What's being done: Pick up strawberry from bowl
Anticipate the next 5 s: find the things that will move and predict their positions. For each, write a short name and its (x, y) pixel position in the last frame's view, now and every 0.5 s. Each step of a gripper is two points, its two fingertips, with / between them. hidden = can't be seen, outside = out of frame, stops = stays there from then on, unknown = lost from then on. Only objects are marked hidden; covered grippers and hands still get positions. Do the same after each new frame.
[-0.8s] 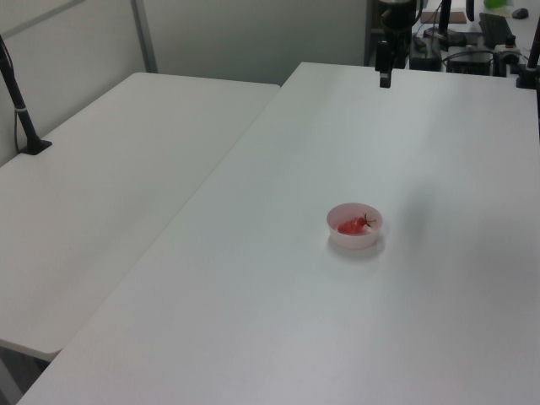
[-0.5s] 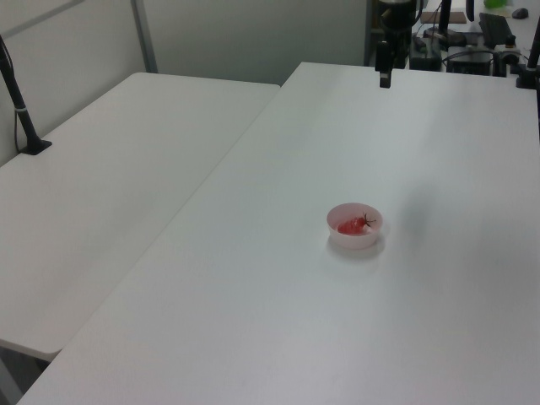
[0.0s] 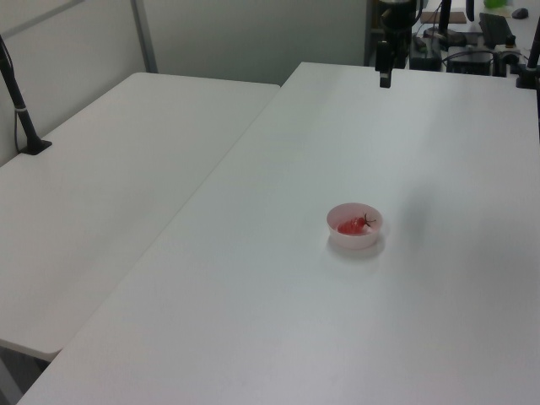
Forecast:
red strawberry: (354, 225) (354, 225) (354, 225) (354, 225) (354, 225) (354, 226) (354, 227) (346, 220) (343, 173) (365, 146) (375, 162)
gripper: (399, 69)/(386, 86) (396, 71)/(383, 89) (379, 105)/(369, 125) (358, 177)/(353, 199) (354, 207)/(356, 228) (352, 221)/(355, 240) (349, 228)/(352, 241) (346, 225)/(348, 237) (339, 176)/(339, 187) (365, 141)/(365, 149) (367, 156)/(367, 170)

